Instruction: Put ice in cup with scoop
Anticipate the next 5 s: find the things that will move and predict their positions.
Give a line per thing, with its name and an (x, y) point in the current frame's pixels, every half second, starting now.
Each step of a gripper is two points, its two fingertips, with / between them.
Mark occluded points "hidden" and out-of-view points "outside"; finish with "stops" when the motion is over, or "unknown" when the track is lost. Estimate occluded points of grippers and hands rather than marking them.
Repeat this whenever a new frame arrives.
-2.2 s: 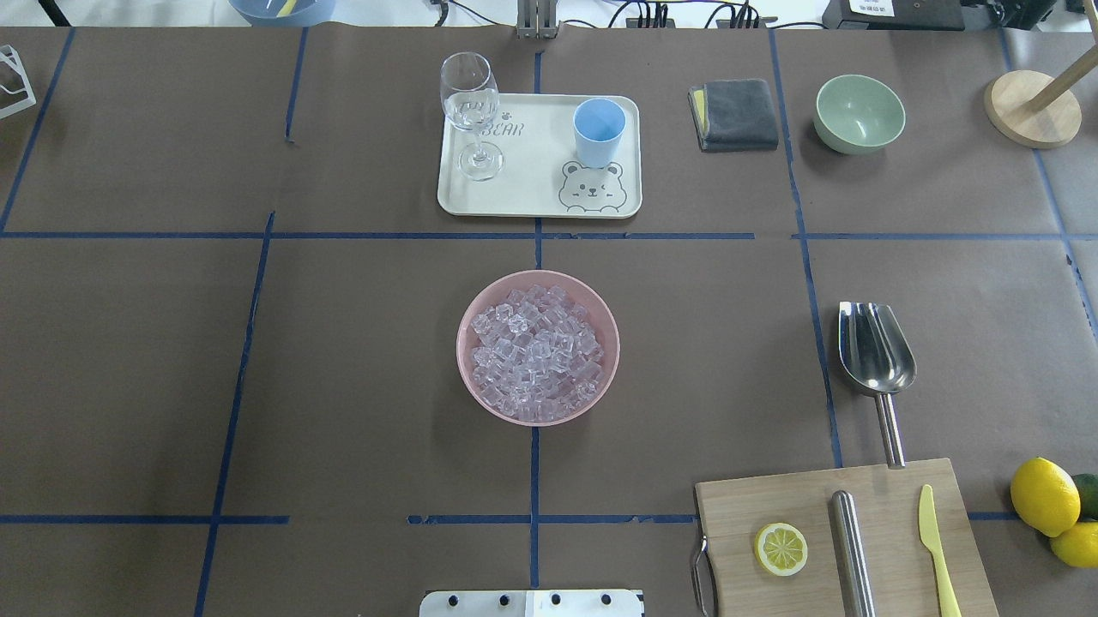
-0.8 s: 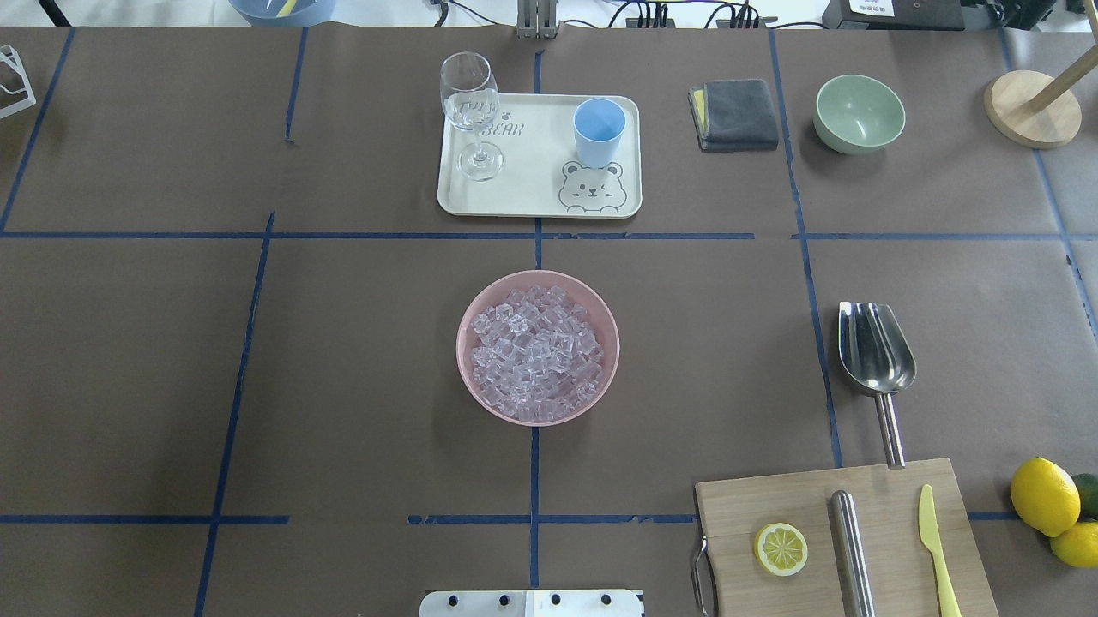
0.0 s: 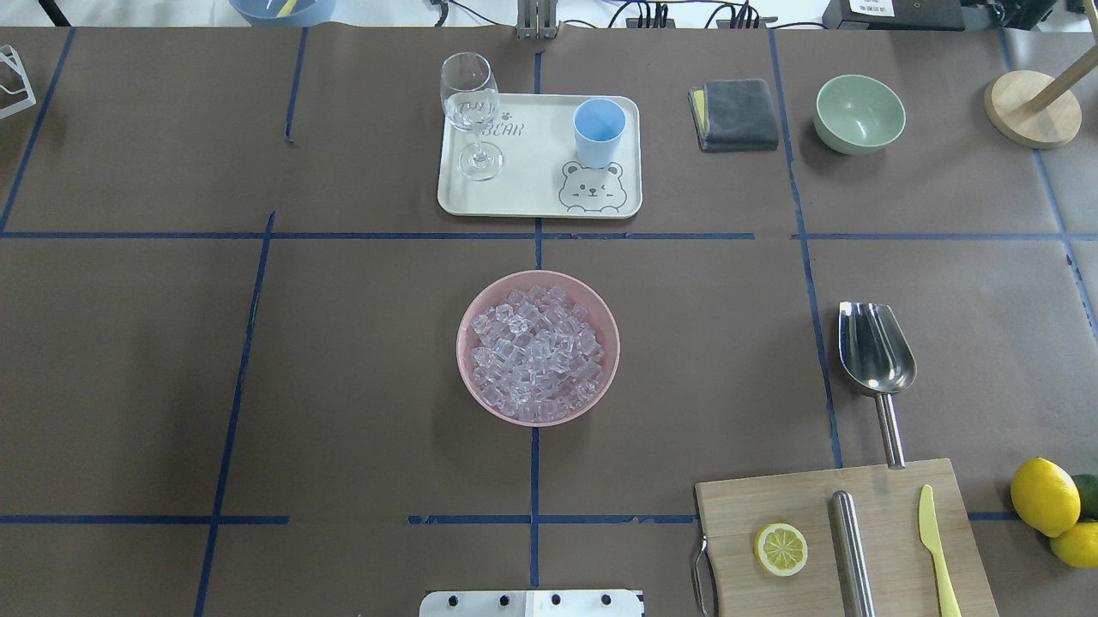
robot's left gripper: outside (67, 174)/(80, 234) (215, 233)/(210, 294) (346, 292)/(340, 354) (433, 334)/(432, 396) (467, 345)/(470, 407) stops
robot's right gripper: outside outside (1087, 251)/outside (1074, 247)/outside (1070, 264)/outside (1059, 290)/outside (1013, 342)/(1081, 339) (922, 406)/(991, 407) (852, 451)/(918, 449) (848, 460)/(909, 456) (858, 453)/(917, 447)

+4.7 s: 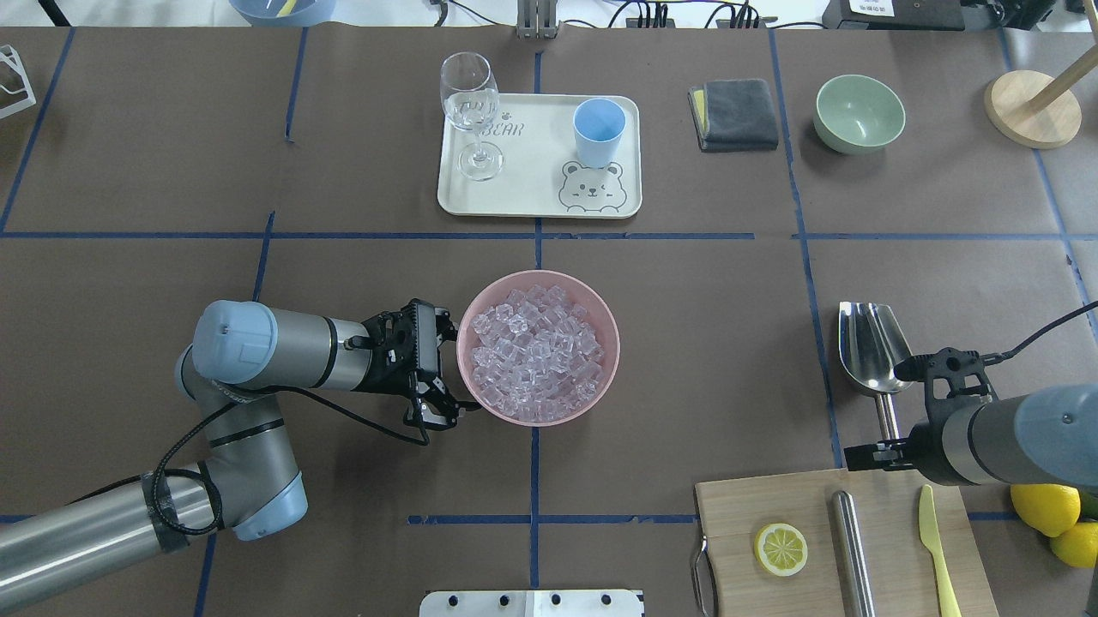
metal ice scoop: (877, 367) (877, 367) (876, 367) (871, 366) (865, 365) (862, 360) (845, 349) (835, 337) (833, 327) (781, 327) (716, 336)
robot's right gripper: (850, 460)/(910, 455) (853, 448)/(910, 443) (844, 439)/(899, 434) (856, 439)/(908, 435) (865, 440)/(898, 438) (872, 435)/(888, 434) (870, 425)/(885, 420) (897, 388)/(905, 375) (900, 380)/(907, 366) (850, 377)/(857, 362) (787, 386)/(796, 368)

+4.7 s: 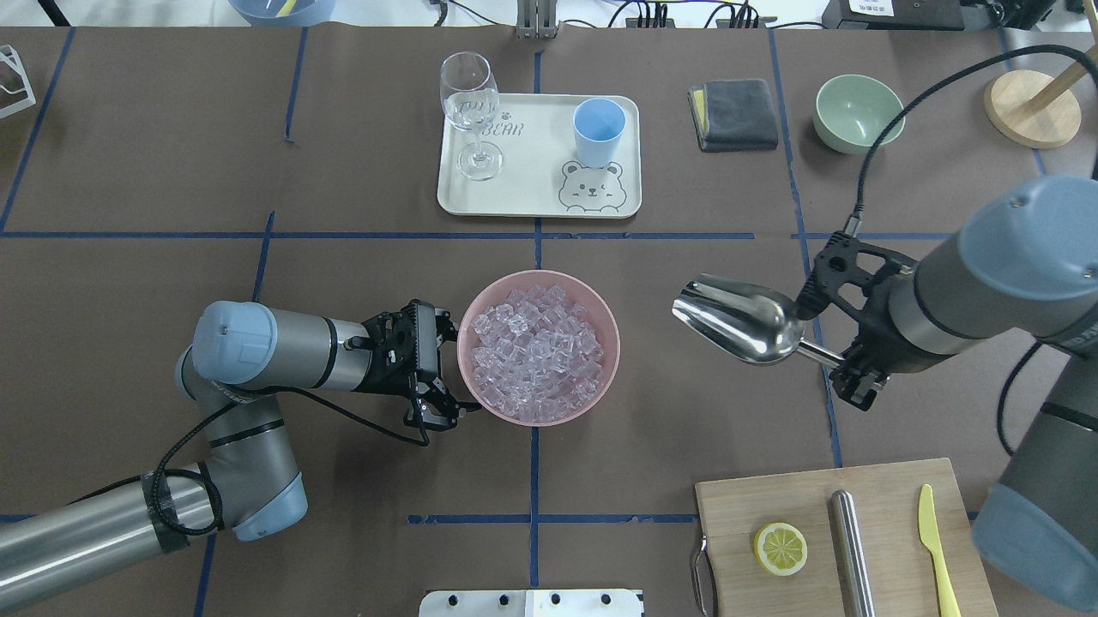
metal ice scoop: (755, 329) (693, 339) (630, 350) hidden hidden (592, 370) (584, 367) (580, 365) (580, 378) stops
robot's right gripper: (826, 382)/(833, 366) (760, 388)/(769, 370) (709, 402)/(718, 383) (687, 401)/(696, 382) (694, 414)/(703, 395) (683, 418)/(690, 399) (666, 409)/(673, 391) (661, 401)/(667, 384) (675, 408)/(682, 391) (670, 413)/(677, 396) (667, 412)/(673, 396)

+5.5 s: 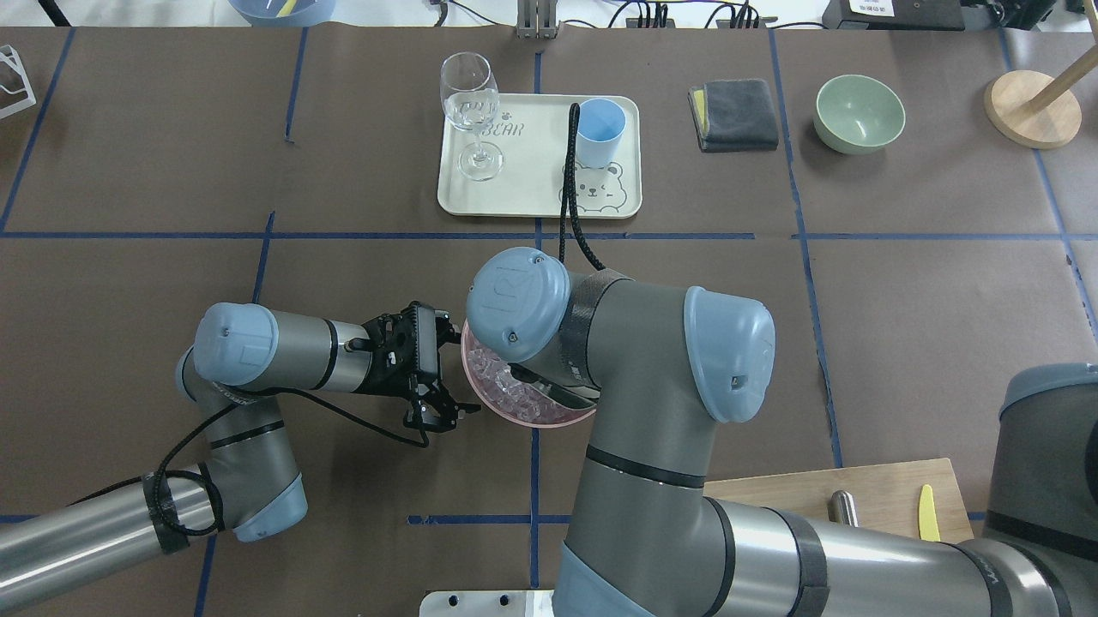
metal ice scoop: (575, 381) (575, 381) (573, 377) (571, 371) (571, 359) (585, 324) (630, 235) (657, 185) (683, 137) (681, 142) (664, 137)
robot's right gripper: (665, 413)/(671, 396) (656, 413)/(663, 396) (656, 413)/(663, 397) (653, 411)/(660, 395) (649, 409)/(657, 393) (662, 382)/(672, 367) (695, 306)/(708, 294) (712, 223)/(725, 212) (727, 197)/(741, 187) (727, 201)/(740, 191) (706, 193)/(719, 183)

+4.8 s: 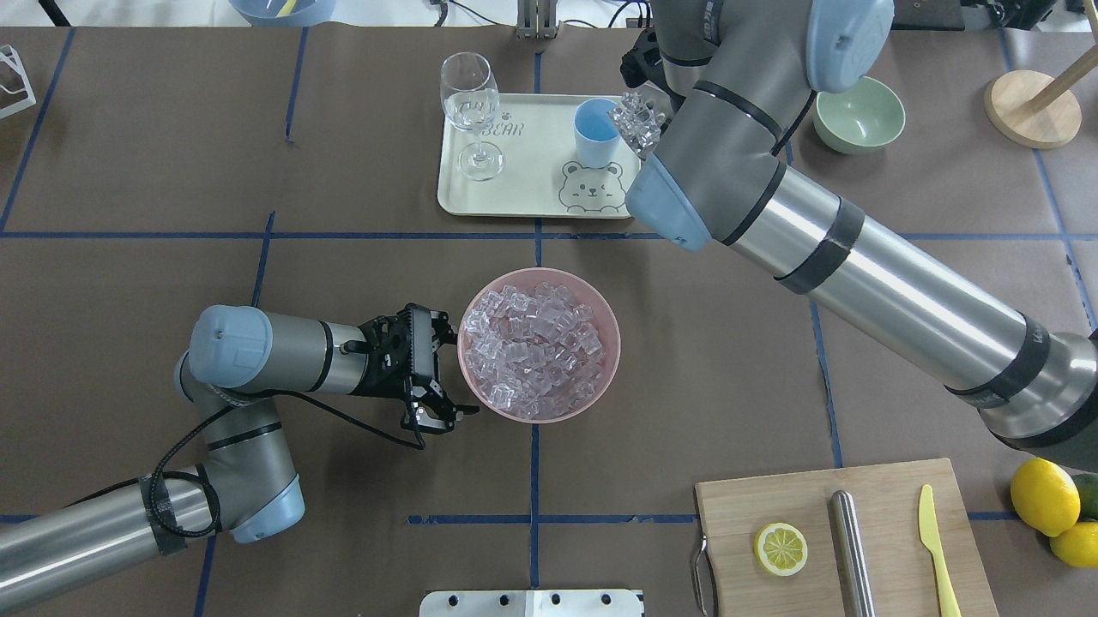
metal ice scoop: (669, 141) (655, 131) hidden hidden hidden hidden hidden hidden (704, 100) (787, 163) (869, 226)
robot's right gripper: (713, 197)/(726, 187) (698, 188)/(710, 178) (706, 189)/(719, 178) (715, 186)/(727, 175) (722, 181)/(734, 168) (724, 178)/(736, 165) (726, 175)/(737, 163) (727, 159)/(740, 148) (779, 157)/(796, 150) (913, 257)/(932, 250) (986, 336)/(1004, 331)

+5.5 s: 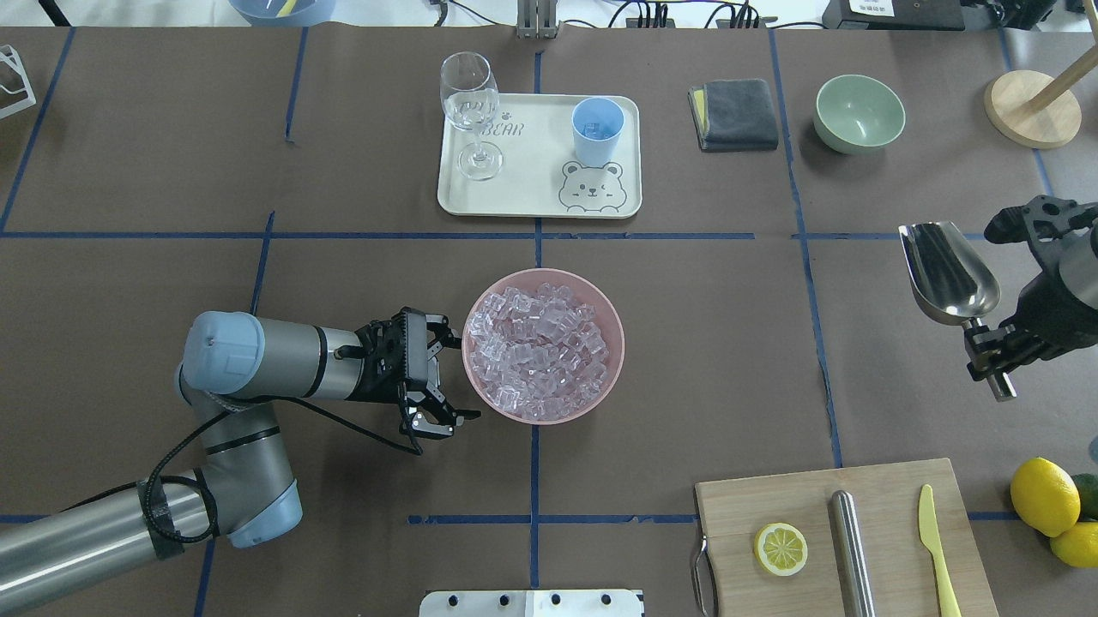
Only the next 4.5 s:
metal ice scoop: (954, 291) (902, 334) (878, 352) stops
robot's left gripper: (470, 353)/(473, 416) (469, 353)/(472, 416) (469, 354)/(472, 417) (471, 354)/(475, 417) (472, 354)/(476, 418) (471, 354)/(476, 417) (470, 352)/(476, 415) (443, 313)/(453, 374) (341, 235)/(359, 290) (146, 142)/(188, 190)
robot's right gripper: (957, 389)/(974, 387) (896, 422)/(912, 421) (886, 434)/(902, 433) (861, 427)/(899, 425) (864, 373)/(932, 372) (969, 300)/(1041, 285) outside outside stops

